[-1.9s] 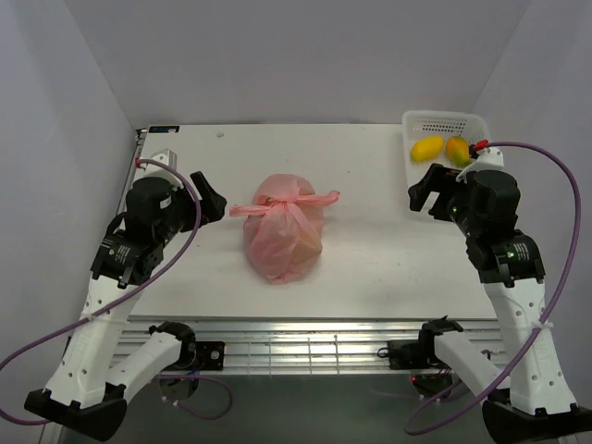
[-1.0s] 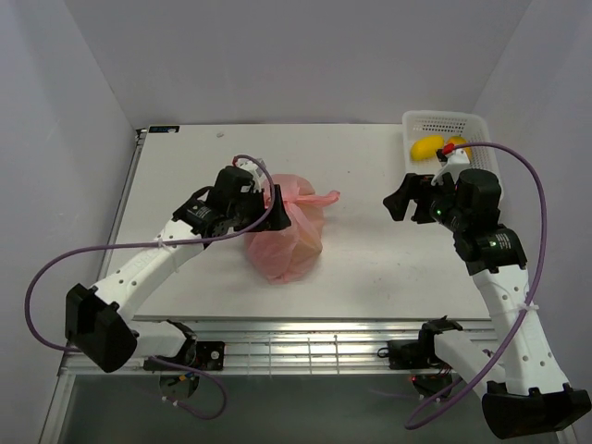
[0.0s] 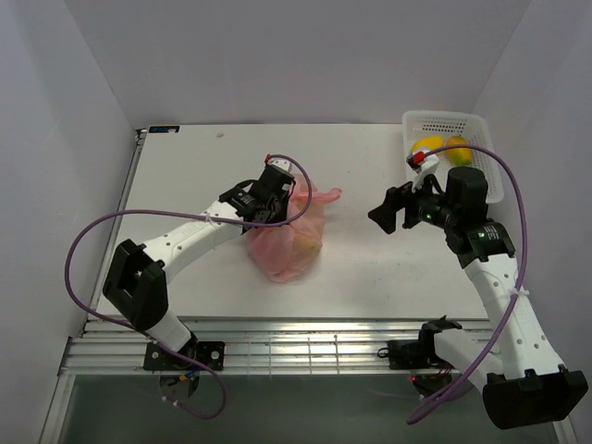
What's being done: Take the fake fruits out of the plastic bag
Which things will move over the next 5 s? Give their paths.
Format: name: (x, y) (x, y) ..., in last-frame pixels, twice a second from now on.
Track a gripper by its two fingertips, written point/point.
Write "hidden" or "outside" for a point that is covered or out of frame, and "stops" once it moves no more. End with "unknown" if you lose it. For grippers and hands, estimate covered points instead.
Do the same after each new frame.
pink plastic bag: (286, 229) (291, 240) (291, 248) (290, 250) (290, 243) (293, 228) (294, 220) (294, 220) (295, 220) (296, 219) (300, 219)
robot's left gripper: (280, 217)/(280, 217) (286, 225)/(286, 225) (285, 238)/(285, 238) (283, 244)/(283, 244) (265, 234)/(265, 234) (230, 212)/(230, 212) (251, 211)/(252, 211) (234, 190)/(262, 196) (258, 185)/(284, 203) (260, 182)/(285, 202) (260, 176)/(285, 197)
robot's right gripper: (368, 213)/(391, 199) (321, 196)/(331, 171) (298, 214)/(300, 188) (294, 216)/(292, 201) (310, 199)/(310, 199) (362, 190)/(362, 190) (354, 209)/(354, 209) (353, 206)/(353, 206) (350, 204)/(350, 204) (353, 205)/(353, 205) (362, 207)/(362, 207)

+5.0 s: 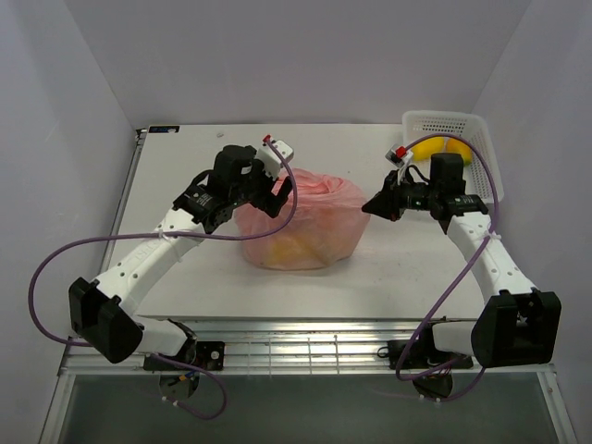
pink plastic bag: (301, 219) (303, 220) (293, 210) (294, 213) (296, 217) (300, 202) (303, 177) (289, 196) (288, 212) stops
yellow banana bunch: (291, 249) (294, 249) (283, 242) (291, 245) (300, 248) (307, 238) (313, 210) (291, 205) (291, 213) stops
robot's left gripper: (262, 177)/(286, 198) (262, 183)/(282, 200) (260, 179)/(260, 179) (281, 181)/(281, 181) (284, 189)/(284, 189) (283, 194)/(283, 194) (260, 119)/(260, 119) (264, 215)/(264, 215) (268, 238)/(268, 238) stops
robot's right gripper: (362, 207)/(362, 207) (366, 206)/(366, 206) (372, 205)/(372, 204) (335, 204)/(342, 189) (316, 188)/(335, 166) (341, 152)/(343, 151) (347, 65)/(347, 65) (330, 177)/(331, 177) (330, 208)/(352, 194) (321, 249)/(337, 230) (295, 228)/(318, 214)

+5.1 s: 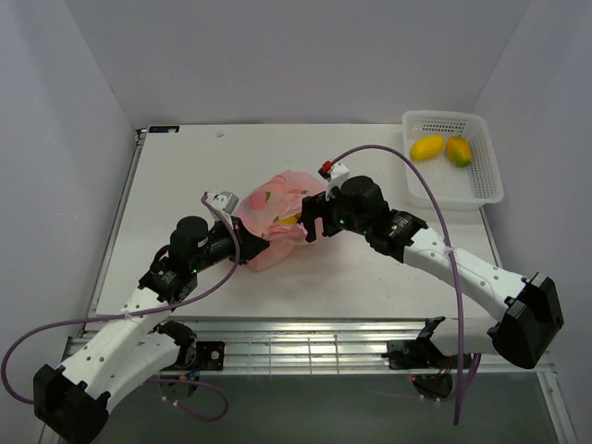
pink plastic bag: (290, 216) (290, 217) (286, 218) (280, 215) (282, 215) (286, 216) (281, 215) (284, 221) (297, 240) (299, 234) (299, 234)
yellow banana bunch: (291, 215) (287, 216) (276, 214) (266, 212) (266, 210) (273, 209) (266, 211) (270, 210) (281, 213) (286, 210) (291, 207)
round orange fruit: hidden hidden (277, 195) (267, 190) (264, 187) (269, 188) (262, 187) hidden (293, 228) (307, 228) (312, 230)
robot's left gripper: (268, 242)/(268, 242) (270, 245)/(270, 245) (271, 247)/(271, 247) (271, 248)/(271, 248) (270, 247)/(270, 247) (269, 247)/(269, 247) (270, 249)/(270, 249) (268, 246)/(268, 246) (267, 246)/(267, 246) (271, 238)/(271, 238) (275, 228)/(275, 228)
robot's right gripper: (295, 226)/(318, 214) (285, 229)/(309, 219) (274, 229)/(298, 219) (260, 227)/(287, 223) (273, 224)/(300, 218) (298, 235)/(323, 224) (280, 228)/(302, 214) (289, 218)/(295, 213) (308, 232)/(315, 227) (319, 224)/(327, 221) (298, 231)/(306, 228)

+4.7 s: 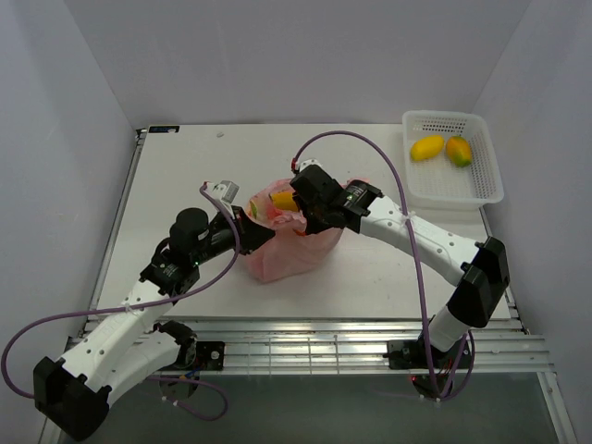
pink plastic bag: (295, 232) (303, 236) (308, 244) (310, 254) (313, 264) (311, 231) (316, 219) (307, 235) (297, 243) (289, 245) (292, 247)
yellow banana bunch: (281, 203) (301, 210) (317, 220) (303, 238) (289, 256) (316, 164) (330, 135) (317, 165) (329, 182) (362, 167) (402, 157)
round orange fruit: (302, 228) (321, 232) (337, 240) hidden hidden (323, 186) hidden (304, 223) hidden hidden (294, 230)
robot's left gripper: (274, 231)/(274, 231) (271, 228)/(271, 228) (262, 228)/(262, 228) (264, 231)/(264, 231) (258, 235)/(258, 235) (258, 227)/(258, 227) (259, 220)/(259, 220) (253, 221)/(253, 221) (237, 221)/(237, 221) (217, 228)/(217, 228) (237, 217)/(237, 217)
robot's right gripper: (306, 226)/(314, 223) (331, 228)/(340, 225) (352, 243)/(360, 238) (326, 251)/(332, 245) (322, 253)/(325, 243) (352, 167)/(362, 163) (357, 161)/(368, 158) (338, 197)/(347, 192) (349, 211)/(357, 208) (391, 197)/(400, 197) (432, 167)/(440, 170)

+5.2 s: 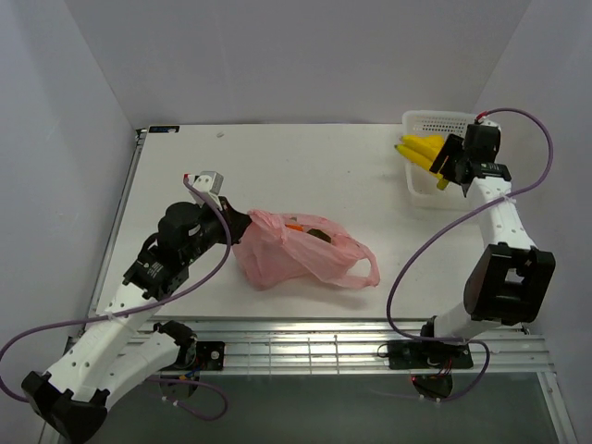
pink plastic bag: (302, 250) (301, 253) (301, 255) (306, 259) (305, 262) (305, 261) (305, 262) (302, 263) (299, 269) (291, 267) (292, 264)
yellow banana bunch: (426, 156) (450, 144) (450, 153) stops
robot's left gripper: (250, 216)/(250, 216) (254, 220)/(254, 220) (255, 224)/(255, 224) (261, 233)/(261, 233) (265, 236)/(265, 236) (267, 239)/(267, 239) (270, 243)/(270, 243) stops
robot's right gripper: (435, 167)/(457, 177) (390, 173)/(415, 178) (300, 259)/(316, 247) (294, 240)/(316, 235) (287, 259)/(312, 256) (302, 244)/(327, 246) (301, 245)/(328, 247) (285, 258)/(310, 247) (262, 270)/(281, 251) (267, 267)/(292, 254) (278, 257)/(281, 256)

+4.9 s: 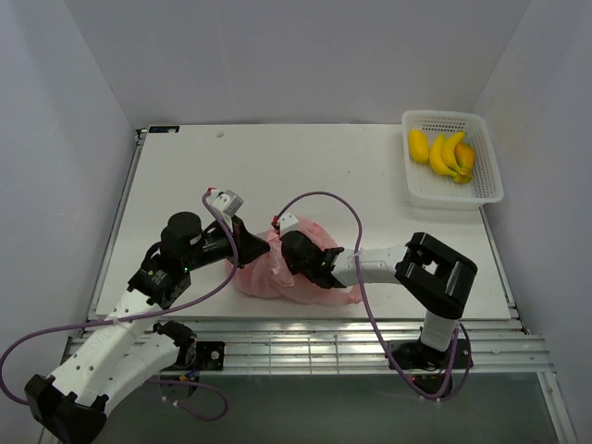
pink plastic bag: (292, 265) (292, 263) (290, 257) (290, 252) (292, 251) (293, 252) (294, 253) (294, 253) (293, 253) (290, 254) (288, 249)
round orange fruit: hidden hidden hidden hidden hidden hidden (437, 159) (428, 165) (424, 168) stops
robot's right gripper: (278, 261)/(283, 259) (271, 244)/(293, 233) (269, 240)/(295, 229) (266, 243)/(287, 232) (300, 255)/(322, 241) (384, 176)/(411, 179) (425, 152)/(452, 164) (333, 235)/(352, 226) (294, 250)/(315, 239) (290, 241)/(315, 234) (290, 226)/(316, 219)

